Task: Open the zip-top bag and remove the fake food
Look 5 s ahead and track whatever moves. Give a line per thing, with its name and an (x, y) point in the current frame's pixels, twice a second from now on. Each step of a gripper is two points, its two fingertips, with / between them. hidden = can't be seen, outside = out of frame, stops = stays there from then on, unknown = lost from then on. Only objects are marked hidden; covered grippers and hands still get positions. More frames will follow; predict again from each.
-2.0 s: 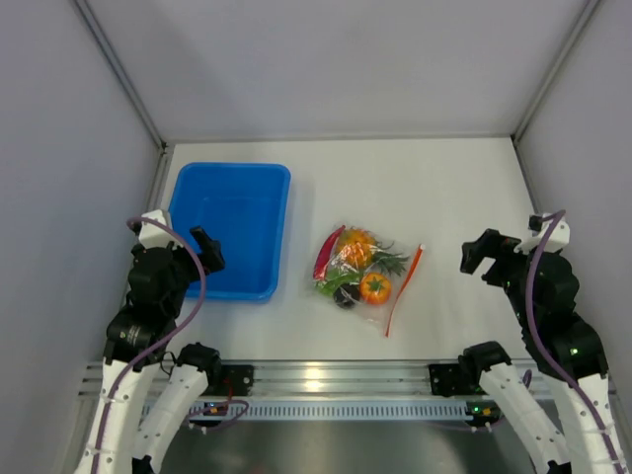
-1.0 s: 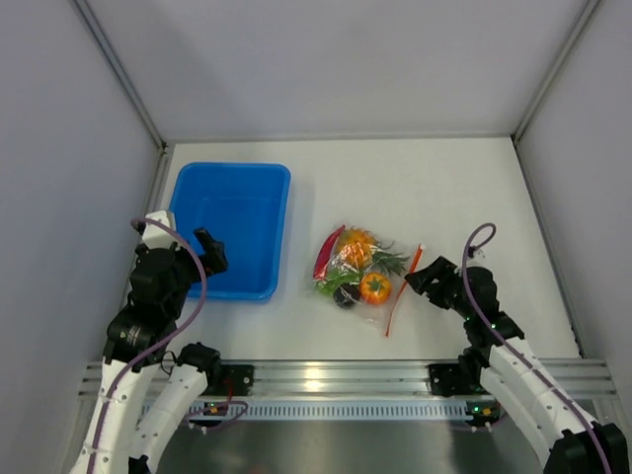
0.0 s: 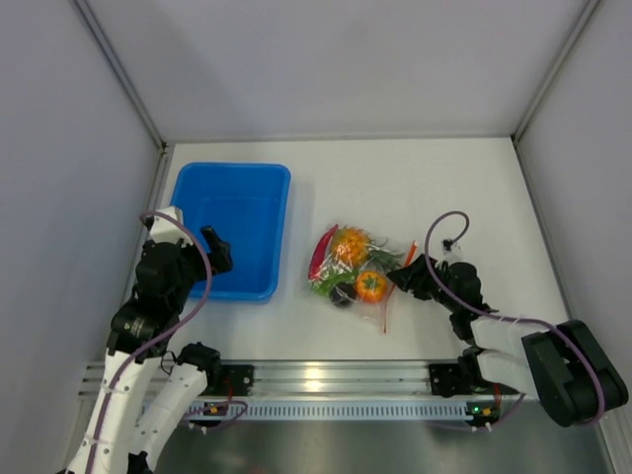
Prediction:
clear zip-top bag with orange zipper: (361, 276) (358, 274) (361, 262) (369, 253) (375, 263) (381, 274) (391, 285) (388, 288) (382, 289) stops
toy pineapple: (361, 249) (358, 247) (358, 239) (361, 237) (356, 254) (354, 271) (364, 285) (360, 282) (355, 277) (349, 278) (348, 280)
orange toy tomato: (371, 286) (369, 283) (371, 272) (380, 263) (383, 277) (388, 290) (400, 300) (395, 301) (388, 300) stops
red toy chili pepper: (320, 252) (319, 251) (321, 253) (333, 262) (342, 285) (353, 306) (378, 315) (368, 314) (356, 311) (348, 308) (349, 308)
green toy grapes: (330, 280) (327, 279) (332, 274) (348, 272) (358, 285) (370, 296) (386, 302) (379, 305) (370, 303) (363, 305) (363, 301)
dark purple toy fruit: (343, 294) (342, 292) (346, 285) (361, 282) (371, 298) (384, 312) (406, 318) (396, 320) (384, 318) (376, 317) (377, 314)
robot's left gripper: (191, 253)/(227, 244) (192, 253)/(229, 245) (195, 253)/(232, 245) (230, 237)/(261, 233) (288, 211)/(308, 220) (330, 214)/(343, 239) (356, 236)/(359, 260) (369, 249)/(369, 250) (364, 251)/(364, 251) stops
robot's right gripper: (388, 273)/(400, 278) (389, 276)/(391, 277) (391, 257)/(391, 257) (404, 238)/(404, 238) (407, 237)/(407, 237) (383, 262)/(383, 262) (383, 275)/(383, 275) (383, 280)/(383, 280) (386, 264)/(393, 254) (358, 251)/(370, 234) (363, 251)/(363, 250)

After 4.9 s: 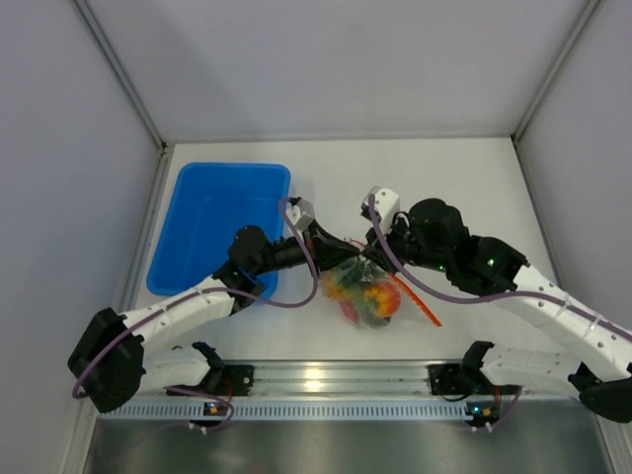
clear zip-top bag with orange zipper: (376, 286) (388, 290) (386, 307) (393, 298) (388, 311) (386, 314) (386, 308) (385, 300) (378, 286) (363, 257) (356, 247)
toy pineapple: (348, 279) (355, 286) (353, 307) (356, 299) (358, 310) (355, 311) (354, 305) (354, 299) (351, 284) (343, 253) (335, 245)
orange toy tomato: (382, 298) (396, 298) (397, 314) (406, 303) (402, 318) (397, 324) (397, 318) (397, 310) (390, 300) (375, 277) (366, 264)
red toy chili pepper: (348, 308) (362, 311) (351, 334) (360, 318) (356, 336) (351, 338) (353, 329) (355, 322) (352, 313) (350, 287) (342, 283)
green toy grapes: (361, 301) (374, 303) (372, 321) (380, 311) (378, 325) (373, 328) (373, 321) (374, 315) (369, 306) (361, 280) (354, 273)
dark purple toy fruit: (375, 314) (390, 312) (391, 333) (399, 316) (396, 336) (390, 340) (389, 331) (389, 323) (385, 317) (375, 296) (367, 286)
robot's left gripper: (360, 250)/(360, 250) (353, 234)/(360, 270) (368, 258)/(363, 283) (370, 269)/(369, 274) (373, 270)/(373, 270) (374, 274)/(374, 274) (374, 274)/(374, 274) (374, 268)/(374, 268) (364, 240)/(364, 240) (325, 188)/(325, 188) (324, 188)/(324, 188)
robot's right gripper: (362, 251)/(364, 249) (369, 259)/(369, 259) (375, 270)/(375, 270) (378, 272)/(378, 272) (378, 273)/(380, 265) (360, 270)/(364, 254) (361, 270)/(365, 256) (366, 264)/(367, 261) (387, 261)/(388, 258) (393, 274)/(394, 272) (415, 273)/(416, 271)

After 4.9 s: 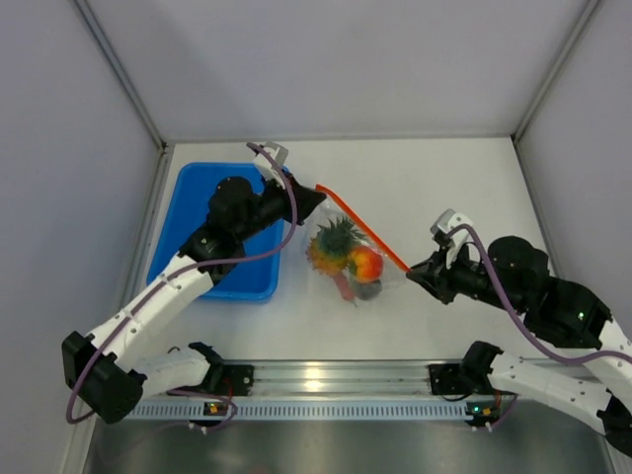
clear zip-top bag with orange zipper: (354, 248) (359, 245) (355, 246) (360, 253) (364, 257) (363, 259) (378, 245) (407, 246) (410, 247) (405, 253) (400, 252)
toy pineapple: (334, 246) (339, 241) (338, 238) (337, 249) (339, 256) (339, 258) (356, 242) (407, 234) (408, 233) (401, 238) (397, 241)
orange toy tomato: (364, 265) (370, 264) (363, 268) (371, 270) (374, 274) (374, 275) (386, 265) (414, 261) (409, 261) (399, 265) (393, 267)
red toy chili pepper: (342, 283) (345, 281) (335, 267) (332, 277) (332, 282) (332, 282) (353, 274) (422, 267) (422, 268) (417, 272) (415, 274)
green toy grapes: (353, 274) (356, 273) (349, 267) (350, 272) (352, 276) (352, 276) (369, 265) (433, 275) (433, 274) (429, 274) (425, 272)
dark purple toy fruit: (366, 286) (370, 286) (357, 282) (361, 283) (363, 286) (363, 287) (379, 283) (423, 283) (418, 285) (412, 284) (409, 283)
robot's left gripper: (321, 192)/(321, 192) (333, 186)/(333, 186) (350, 200)/(350, 200) (353, 214)/(353, 214) (353, 218)/(353, 218) (354, 219)/(354, 219) (358, 210)/(358, 210) (368, 179)/(377, 182) (358, 218)/(381, 222) (356, 243)/(356, 243) (340, 242)/(352, 242)
robot's right gripper: (409, 273)/(410, 271) (416, 278)/(418, 276) (391, 296)/(395, 292) (384, 259)/(398, 252) (394, 231)/(410, 224) (384, 241)/(399, 232) (394, 240)/(394, 240) (418, 223)/(418, 223) (417, 217)/(417, 217) (425, 219)/(425, 219) (408, 226)/(408, 226)

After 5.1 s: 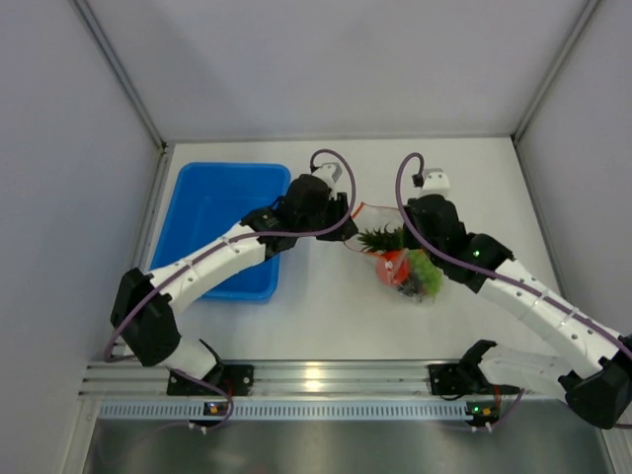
clear zip-top bag with orange zipper: (398, 251) (398, 252) (395, 257) (396, 259) (399, 258) (400, 258) (398, 259) (398, 257) (398, 253) (394, 251) (386, 248)
toy pineapple: (396, 241) (397, 242) (392, 244) (389, 244) (388, 245) (386, 248) (384, 247) (386, 242) (379, 241) (362, 234) (323, 208)
orange toy tomato: (392, 268) (393, 267) (391, 270) (387, 271) (392, 272) (396, 274) (397, 278) (398, 276) (398, 275) (391, 271) (375, 264)
red toy chili pepper: (415, 274) (415, 274) (410, 272) (410, 272) (414, 273) (417, 274) (418, 274) (418, 274) (420, 273) (416, 269) (395, 262)
green toy grapes: (425, 272) (425, 273) (421, 273) (421, 274) (426, 274) (427, 274) (427, 274) (426, 273) (424, 271) (418, 265) (408, 269)
dark purple toy fruit: (409, 283) (409, 283) (406, 284) (406, 285) (413, 284) (416, 283) (415, 281) (413, 275) (412, 272) (405, 267) (388, 262)
robot's left gripper: (345, 230)/(357, 231) (378, 226)/(394, 238) (379, 235)/(392, 253) (362, 234)/(378, 254) (369, 251)/(373, 256) (373, 257)/(373, 257) (378, 250)/(378, 250) (385, 229)/(385, 230) (367, 235)/(367, 235) (345, 228)/(345, 228) (293, 199)/(293, 199)
robot's right gripper: (405, 225)/(405, 225) (404, 225)/(404, 225) (405, 226)/(405, 226) (402, 228)/(402, 228) (401, 232)/(401, 232) (401, 232)/(401, 232) (398, 234)/(398, 234) (394, 236)/(394, 236) (404, 232)/(404, 232) stops

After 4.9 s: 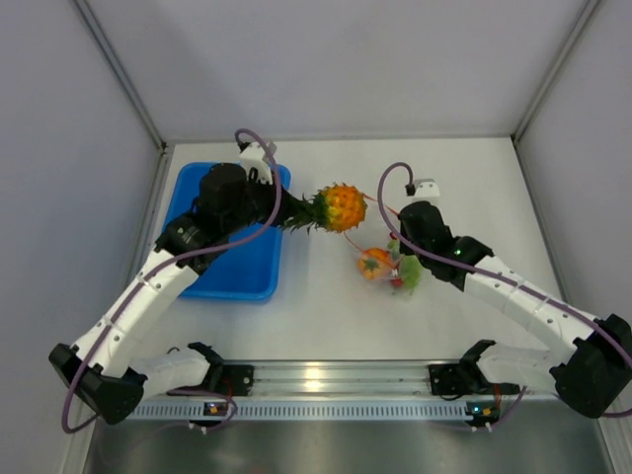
clear zip-top bag with orange zipper: (385, 248) (389, 247) (391, 247) (392, 253) (391, 257) (390, 258) (391, 257) (390, 258) stops
toy pineapple: (330, 208) (274, 203) (234, 215) (226, 236) (230, 239) (219, 251) stops
orange toy tomato: (374, 264) (382, 267) (389, 271) (397, 277) stops
green toy grapes: (408, 269) (410, 268) (411, 266) (408, 262) (399, 260) (396, 259) (398, 259) (400, 262) (406, 266) (409, 270) (410, 269)
dark purple toy fruit: (388, 262) (388, 260) (388, 260) (385, 266) (382, 270) (380, 269) (379, 267) (377, 268) stops
robot's left gripper: (299, 203)/(299, 203) (262, 191)/(262, 191) (227, 202)/(227, 202) (220, 227)/(229, 223) (224, 229)/(253, 215) (256, 215)/(288, 209) (354, 237)/(381, 244) (400, 241)/(405, 244) (408, 276)/(409, 276) (389, 266)/(401, 276) (383, 270)/(404, 291)

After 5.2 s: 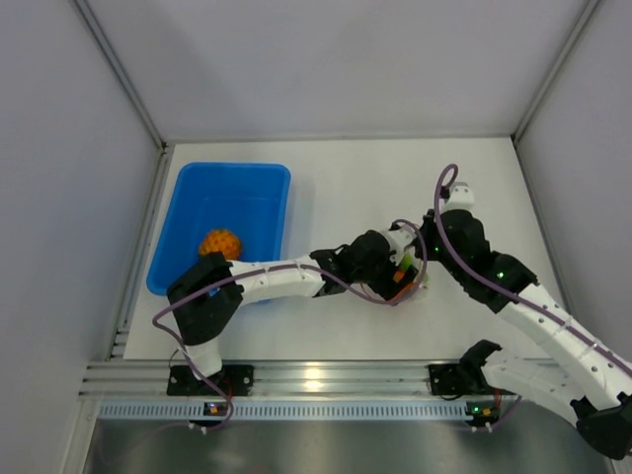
orange toy tomato: (398, 279) (399, 278) (396, 276) (392, 269) (385, 257) (377, 246) (329, 216) (263, 210) (238, 229) (247, 233) (244, 233)
green toy grapes: (410, 269) (412, 269) (409, 268) (399, 266) (396, 265) (393, 265) (389, 263) stops
robot's left gripper: (386, 273)/(409, 296) (388, 275)/(411, 296) (385, 277)/(404, 293) (385, 264)/(405, 281) (384, 254)/(406, 271) (375, 243)/(399, 258) (311, 209)/(341, 212) (215, 216)/(239, 202) (225, 232)/(247, 219) (228, 230)/(257, 215) (262, 206)/(290, 199)
robot's right gripper: (413, 235)/(413, 235) (419, 239)/(419, 239) (414, 238)/(414, 238) (401, 237)/(401, 237) (401, 235)/(401, 235) (408, 234)/(408, 234) (408, 237)/(408, 237) (411, 237)/(411, 237) (411, 237)/(411, 237) (409, 238)/(409, 238) (404, 235)/(404, 235)

